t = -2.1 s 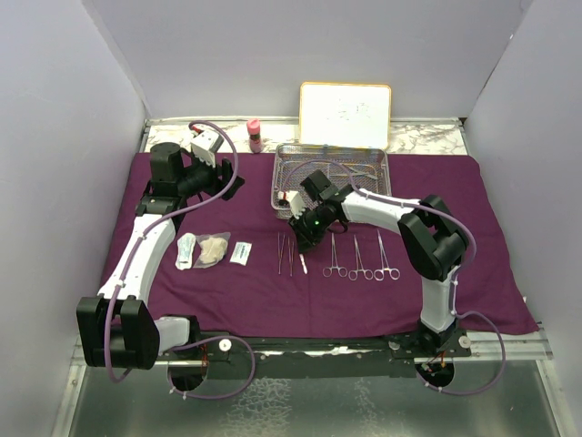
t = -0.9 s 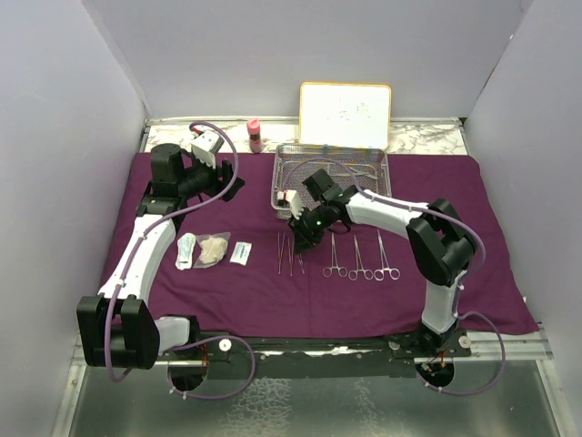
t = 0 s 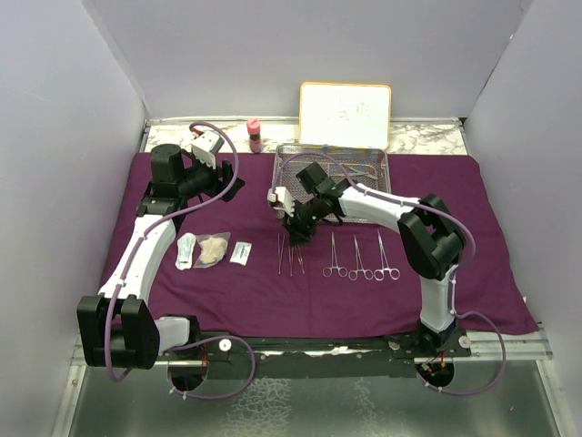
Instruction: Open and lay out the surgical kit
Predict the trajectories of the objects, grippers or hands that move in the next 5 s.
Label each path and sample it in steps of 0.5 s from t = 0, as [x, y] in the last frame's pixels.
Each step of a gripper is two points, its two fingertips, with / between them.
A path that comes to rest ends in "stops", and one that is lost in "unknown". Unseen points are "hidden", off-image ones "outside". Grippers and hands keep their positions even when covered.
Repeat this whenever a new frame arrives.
robot's left gripper: [227, 171]/[244, 180] [227, 172]/[244, 181] [263, 198]/[274, 215] [298, 231]/[299, 254] [302, 237]/[300, 260] [301, 234]/[299, 256] [301, 232]/[299, 254] [301, 233]/[298, 254] [300, 231]/[298, 253] [302, 226]/[300, 248] [317, 235]/[314, 258]
robot's right gripper: [290, 245]/[291, 236] [295, 247]/[296, 239] [317, 230]/[319, 222] [367, 205]/[373, 199] stops

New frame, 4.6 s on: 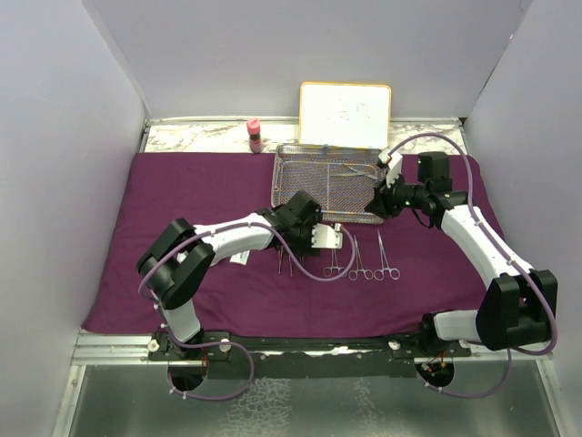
robot's left gripper: [302, 225]/[300, 247] [319, 239]/[315, 262] [317, 247]/[313, 270] [315, 250]/[311, 272] [315, 250]/[310, 272] [314, 251]/[309, 272] [315, 247]/[311, 270] [288, 191]/[296, 214] [264, 160]/[279, 178] stops
robot's right gripper: [366, 207]/[372, 201] [366, 207]/[372, 201] [368, 207]/[373, 201] [368, 207]/[373, 201] [368, 207]/[373, 201] [368, 207]/[373, 201] [368, 207]/[373, 201] [365, 189]/[372, 182] [354, 173]/[361, 163] [360, 174]/[364, 164] [362, 176]/[365, 168]

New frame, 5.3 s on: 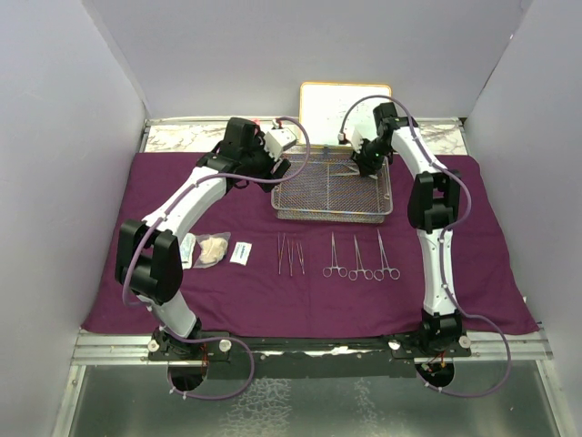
robot's left gripper: [267, 163]/[281, 181] [266, 163]/[280, 181] [269, 162]/[282, 180] [272, 162]/[286, 179] [272, 163]/[286, 181] [272, 164]/[286, 181] [272, 164]/[286, 181] [272, 165]/[286, 182] [272, 167]/[285, 184] [272, 166]/[285, 184] [285, 169]/[290, 192]
robot's right gripper: [362, 176]/[364, 172] [362, 177]/[362, 176] [361, 176]/[361, 175] [356, 187]/[357, 187] [354, 186]/[357, 181] [351, 181]/[357, 172] [346, 184]/[351, 176] [347, 184]/[349, 181] [348, 183]/[349, 182] [346, 179]/[347, 178] [339, 175]/[340, 174]

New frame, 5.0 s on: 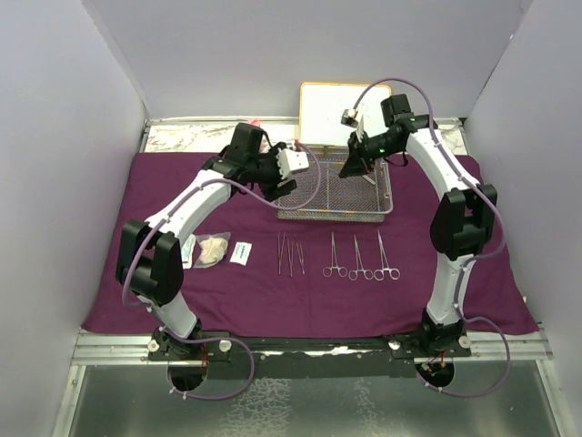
long steel scalpel handle: [344, 177] [338, 195] [334, 200] [332, 203] [331, 203] [319, 196] [319, 187] [318, 183] [317, 183] [320, 188] [360, 207]
robot's left gripper: [285, 169]/[290, 192] [316, 176]/[313, 202] [320, 195]/[315, 211] [318, 208]/[316, 213] [316, 211]/[316, 211] [300, 204]/[301, 205] [311, 199]/[311, 200] [313, 198]/[313, 199] [313, 198]/[313, 199] [308, 192]/[313, 211] [298, 181]/[305, 205]
robot's right gripper: [339, 176]/[340, 174] [334, 205]/[334, 204] [332, 213]/[332, 212] [332, 217]/[332, 216] [332, 216]/[332, 215] [340, 188]/[343, 171] [333, 182]/[338, 165] [331, 175]/[332, 167] [330, 171]/[330, 169] [333, 174]/[333, 173] [366, 200]/[367, 199]

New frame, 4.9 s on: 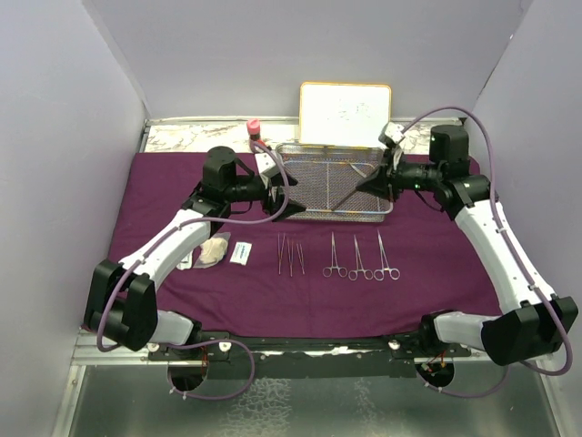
long steel scalpel handle: [346, 198] [402, 232] [422, 251] [419, 254] [417, 254] stops
robot's right gripper: [357, 186]/[357, 185] [405, 219]/[406, 218] [421, 237]/[422, 236] [416, 238]/[417, 238] [413, 238]/[413, 236] [412, 234]/[413, 231] [412, 230]/[415, 226] [407, 195]/[414, 187] [361, 167]/[368, 158] [348, 159]/[355, 153] [346, 163]/[352, 158]

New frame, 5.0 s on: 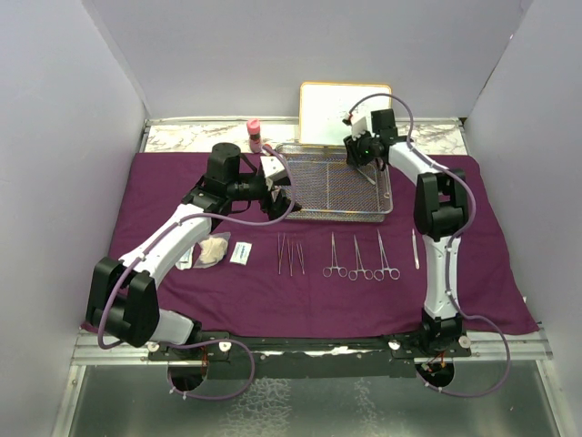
short steel scalpel handle: [362, 174] [362, 173] [361, 172] [360, 172] [363, 166] [387, 175] [423, 218] [432, 246] [428, 243] stops
robot's left gripper: [294, 182]/[302, 206] [294, 182]/[302, 206] [294, 182]/[301, 206] [294, 183]/[301, 206] [294, 183]/[301, 206] [287, 174]/[298, 198] [262, 149]/[286, 175] [244, 156]/[272, 177] stops
robot's right gripper: [346, 162]/[352, 158] [343, 163]/[347, 160] [345, 162]/[347, 161] [346, 160]/[346, 160] [345, 147]/[346, 147] [370, 150]/[371, 149] [415, 191]/[417, 191] [428, 224]/[430, 224] [423, 221]/[424, 221] stops

